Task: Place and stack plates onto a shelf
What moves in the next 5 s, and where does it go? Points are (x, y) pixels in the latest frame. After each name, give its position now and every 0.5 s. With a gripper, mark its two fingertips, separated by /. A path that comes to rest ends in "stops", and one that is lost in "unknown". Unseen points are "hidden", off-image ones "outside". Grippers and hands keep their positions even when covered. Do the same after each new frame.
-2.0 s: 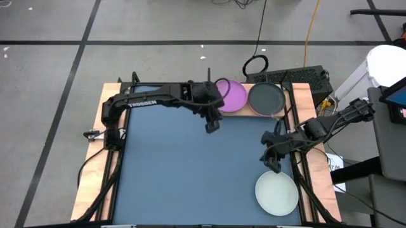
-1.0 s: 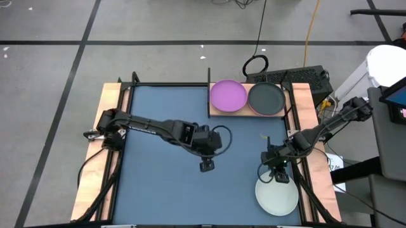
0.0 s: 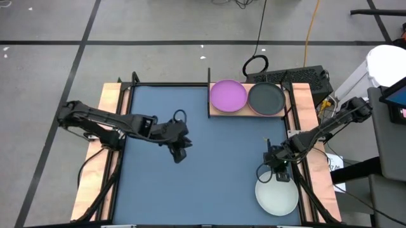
white plate: (277, 193) (270, 193) (252, 186) (249, 163) (246, 140) (243, 117) (255, 102) (263, 94) (267, 93) (268, 94) (268, 96)
robot's left gripper: (191, 143)/(192, 146) (186, 145)/(187, 148) (186, 145)/(187, 148) (183, 137)/(183, 137) (180, 135)/(180, 136) (181, 140)/(181, 140) (182, 127)/(182, 127) (183, 122)/(183, 122) stops
robot's right gripper: (274, 174)/(274, 171) (271, 175)/(271, 175) (260, 169)/(260, 169) (253, 146)/(253, 146) (246, 121)/(246, 121) (252, 101)/(252, 101) (266, 88)/(266, 88) (276, 80)/(276, 80) (281, 80)/(281, 80) stops

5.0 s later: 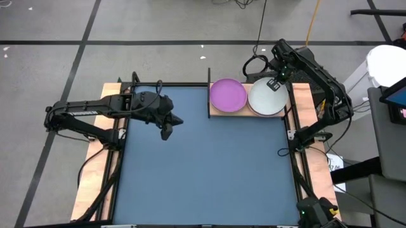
robot's left gripper: (183, 122)/(183, 122) (183, 117)/(183, 117) (183, 112)/(183, 112) (175, 110)/(175, 110) (171, 113)/(171, 113) (172, 116)/(172, 116) (172, 116)/(172, 116) (176, 122)/(176, 122) (176, 126)/(176, 126) (176, 128)/(176, 128) (169, 129)/(169, 129)
robot's right gripper: (280, 81)/(280, 80) (278, 77)/(278, 77) (269, 74)/(269, 73) (266, 77)/(266, 77) (263, 85)/(263, 85) (261, 95)/(261, 95) (257, 102)/(257, 102) (252, 110)/(252, 110) (250, 116)/(250, 116) (249, 119)/(249, 119) (249, 125)/(249, 125)

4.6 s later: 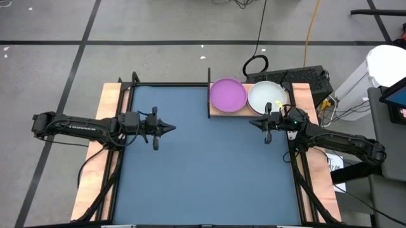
robot's left gripper: (176, 128)/(176, 128) (167, 127)/(167, 127) (157, 125)/(157, 125) (155, 128)/(155, 128) (159, 132)/(159, 132) (159, 132)/(159, 132) (160, 132)/(160, 132) (159, 139)/(159, 139) stops
robot's right gripper: (249, 121)/(249, 121) (250, 125)/(250, 125) (250, 123)/(250, 123) (253, 126)/(253, 126) (255, 127)/(255, 127) (255, 130)/(255, 130) (255, 135)/(255, 135) stops

